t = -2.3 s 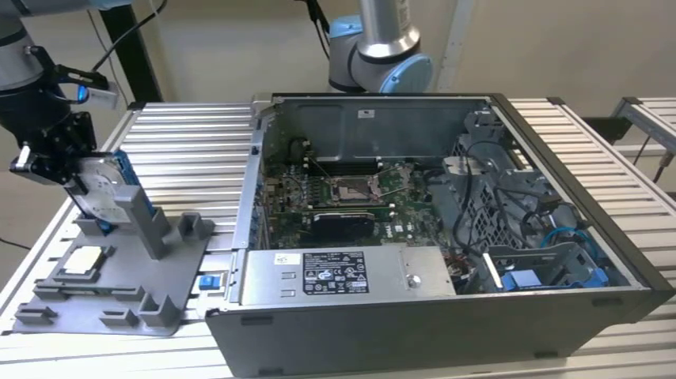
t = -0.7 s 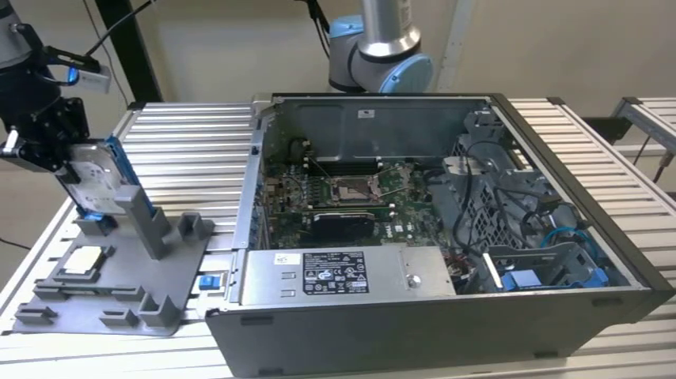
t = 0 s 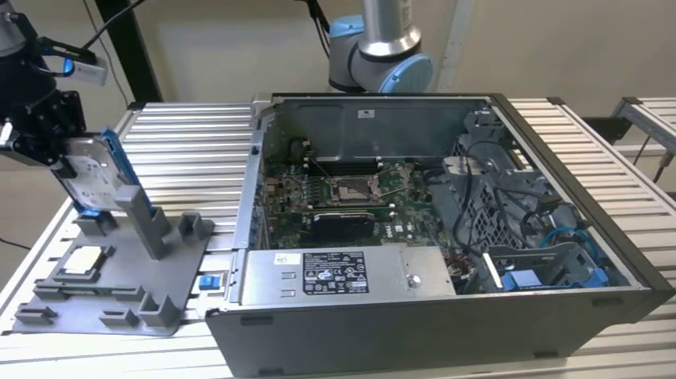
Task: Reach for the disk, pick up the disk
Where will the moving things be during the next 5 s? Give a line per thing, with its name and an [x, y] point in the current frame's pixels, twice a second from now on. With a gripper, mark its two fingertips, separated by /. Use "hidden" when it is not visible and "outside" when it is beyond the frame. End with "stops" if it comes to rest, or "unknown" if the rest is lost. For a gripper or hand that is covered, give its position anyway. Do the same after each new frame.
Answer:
hard disk in blue caddy: [99, 176] [97, 171] [94, 167] [92, 162] [89, 158] [87, 153] [84, 148] [80, 143] [76, 135] [70, 126] [64, 116]
gripper: [75, 178]/[75, 178] [72, 174]/[72, 174] [69, 169]/[69, 169] [66, 165]/[66, 165] [63, 160]/[63, 160] [60, 157]/[60, 157] [57, 152]/[57, 152] [53, 147]/[53, 147] [48, 139]/[48, 139] [41, 129]/[41, 129] [35, 119]/[35, 119]

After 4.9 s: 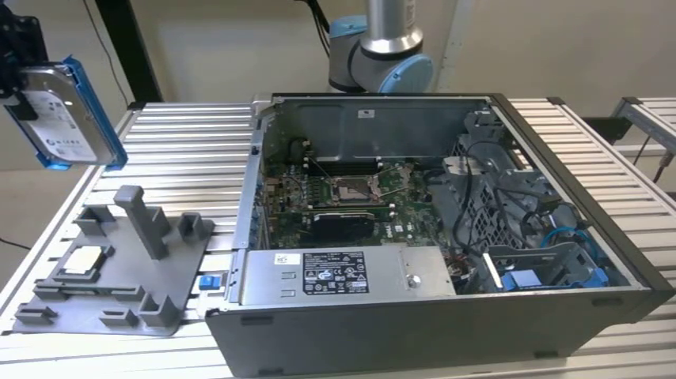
hard disk in blue caddy: [66, 118] [60, 109] [55, 100] [50, 91] [45, 83] [41, 76] [39, 73] [41, 73] [48, 72] [60, 72] [72, 72]
gripper: [36, 121]/[36, 121] [29, 112]/[29, 112] [24, 103]/[24, 103] [17, 94]/[17, 94] [12, 87]/[12, 87] [7, 80]/[7, 80] [5, 76]/[5, 76] [5, 76]/[5, 76] [13, 76]/[13, 76] [27, 76]/[27, 76] [41, 76]/[41, 76]

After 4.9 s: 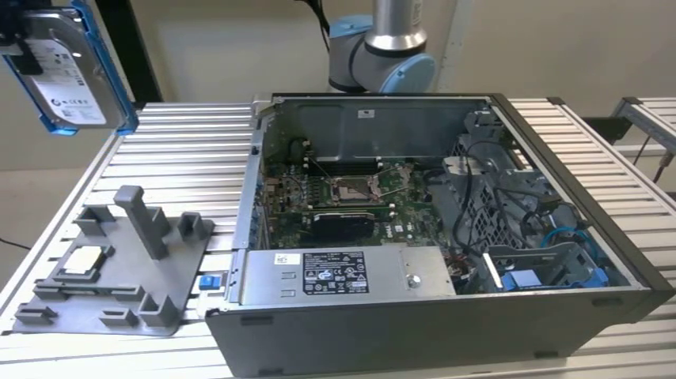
hard disk in blue caddy: [70, 72] [82, 72] [93, 72] [103, 72] [113, 72] [122, 72] [131, 72] [140, 72] [149, 72] [158, 72] [166, 72]
gripper: [39, 76]/[39, 76] [52, 76]/[52, 76] [65, 75]/[65, 75] [75, 75]/[75, 75] [86, 75]/[86, 75] [96, 75]/[96, 75] [105, 75]/[105, 75] [113, 75]/[113, 75] [123, 75]/[123, 75] [132, 75]/[132, 75] [142, 75]/[142, 75]

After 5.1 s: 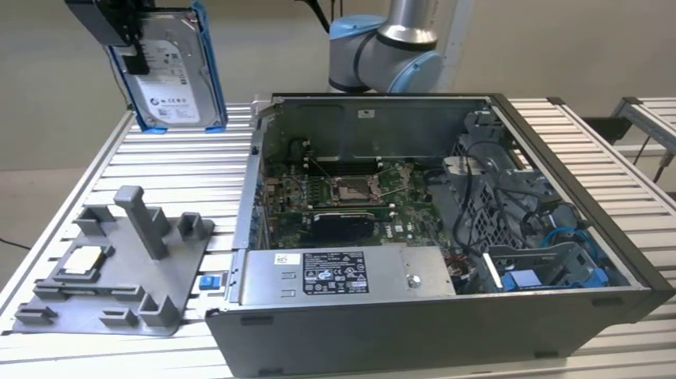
hard disk in blue caddy: [168, 72] [176, 72] [185, 72] [195, 72] [206, 72] [215, 72] [225, 72] [235, 72] [243, 72] [252, 72] [260, 72]
gripper: [144, 75]/[144, 75] [153, 75]/[153, 75] [162, 75]/[162, 75] [172, 74]/[172, 74] [182, 74]/[182, 74] [193, 74]/[193, 74] [203, 74]/[203, 74] [212, 74]/[212, 74] [222, 74]/[222, 74] [231, 74]/[231, 74] [240, 74]/[240, 74]

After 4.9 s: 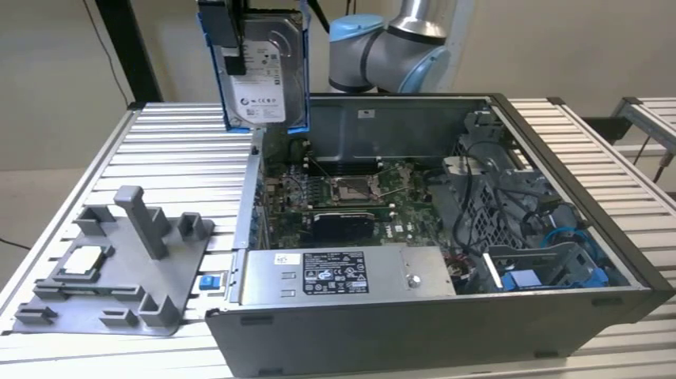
hard disk in blue caddy: [259, 72] [267, 72] [275, 72] [283, 72] [292, 72] [302, 72] [311, 72] [319, 72] [326, 72] [334, 72] [342, 72]
gripper: [238, 74]/[238, 74] [246, 74]/[246, 74] [255, 74]/[255, 74] [263, 74]/[263, 74] [271, 74]/[271, 74] [280, 74]/[280, 74] [288, 74]/[288, 74] [296, 74]/[296, 74] [304, 74]/[304, 74] [311, 74]/[311, 74] [318, 74]/[318, 74]

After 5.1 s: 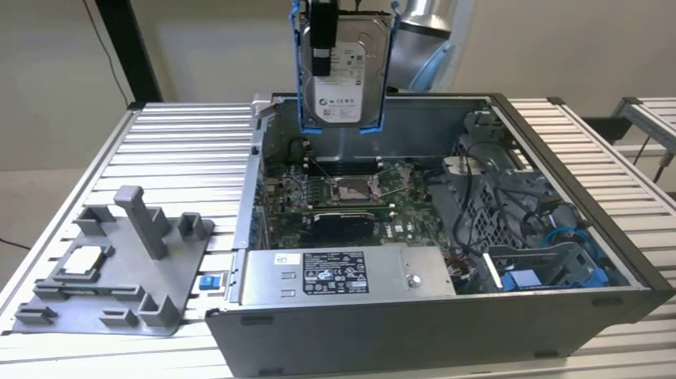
hard disk in blue caddy: [343, 72] [352, 72] [359, 72] [365, 72] [373, 72] [379, 72] [384, 72] [390, 72] [395, 72] [400, 72] [405, 72]
gripper: [319, 74]/[319, 74] [326, 74]/[326, 74] [333, 74]/[333, 74] [341, 74]/[341, 74] [348, 74]/[348, 74] [354, 74]/[354, 74] [360, 74]/[360, 74] [365, 74]/[365, 74] [370, 74]/[370, 74] [375, 74]/[375, 74] [380, 74]/[380, 74]

